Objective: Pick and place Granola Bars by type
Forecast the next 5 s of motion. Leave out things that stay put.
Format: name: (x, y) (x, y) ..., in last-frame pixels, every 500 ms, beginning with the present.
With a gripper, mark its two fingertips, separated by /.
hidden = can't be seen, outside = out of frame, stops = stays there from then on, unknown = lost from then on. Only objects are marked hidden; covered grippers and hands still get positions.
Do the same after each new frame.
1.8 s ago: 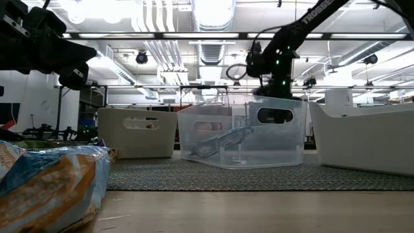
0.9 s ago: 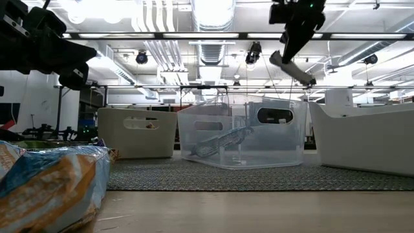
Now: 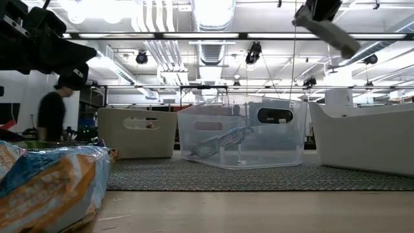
white-wrapped granola bar: (327, 32) (374, 19) (392, 34) (399, 59) hidden hidden hidden hidden hidden hidden hidden
robot's right gripper: (315, 25)/(314, 27) (356, 17)/(356, 20) (387, 27)/(388, 29) (395, 57)/(397, 59) (406, 82)/(409, 85) (399, 79)/(411, 92) (356, 37)/(357, 49) (303, 40)/(303, 42) (290, 43)/(289, 43) (282, 44)/(282, 44) (293, 40)/(293, 40)

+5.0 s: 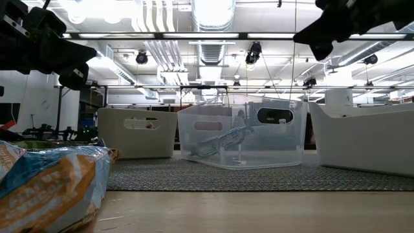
robot's right gripper: (293, 40)/(293, 40) (298, 35)/(298, 35) (301, 39)/(301, 39) (308, 50)/(308, 50) (313, 54)/(313, 54) (320, 54)/(320, 54) (326, 58)/(325, 58) (327, 64)/(327, 64) stops

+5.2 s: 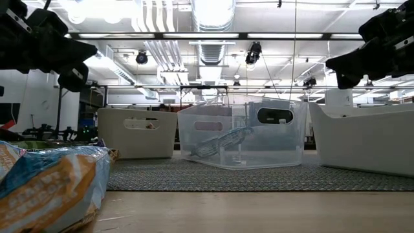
robot's left gripper: (96, 54)/(96, 54) (98, 34)/(98, 34) (119, 18)/(119, 18) (144, 19)/(144, 19) (148, 15)/(148, 15) (138, 31)/(138, 31) (132, 43)/(133, 43) (124, 55)/(133, 53) (123, 67)/(132, 67) (121, 83)/(129, 84) (111, 97)/(118, 99)

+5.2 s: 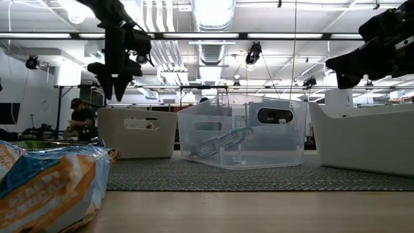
robot's left gripper: (109, 98)/(118, 100) (111, 110)/(120, 111) (109, 122)/(118, 124) (104, 132)/(114, 134) (104, 139)/(114, 141) (105, 137)/(114, 139) (102, 137)/(112, 139) (100, 143)/(110, 145) (102, 144)/(112, 145) (105, 145)/(115, 146) (106, 147)/(116, 148)

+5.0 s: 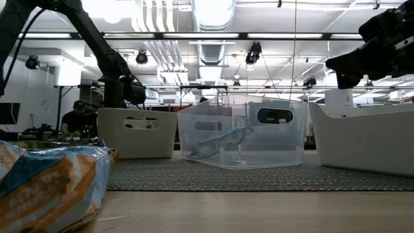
yellow and silver granola bar: hidden hidden hidden hidden (137, 118) (165, 93) (189, 73) (226, 34) hidden hidden hidden
robot's left gripper: (106, 147)/(116, 148) (109, 148)/(113, 148) (112, 143)/(114, 143) (119, 132)/(122, 132) (143, 112)/(146, 112) (172, 93)/(174, 91) (197, 74)/(199, 71) (238, 31)/(240, 26) outside outside outside

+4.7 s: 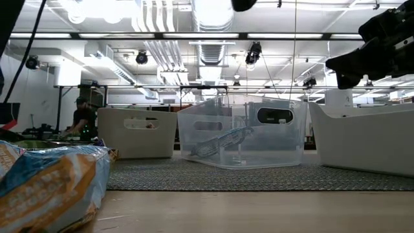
yellow and silver granola bar: hidden hidden (364, 1) (366, 18) (373, 36) (378, 58) (379, 67) hidden hidden hidden hidden
robot's left gripper: outside outside outside outside (381, 7)/(383, 3) (369, 30)/(373, 24) (369, 31)/(373, 24) (361, 44)/(364, 37) (360, 43)/(363, 37) (342, 40)/(342, 40) (280, 12)/(280, 12)

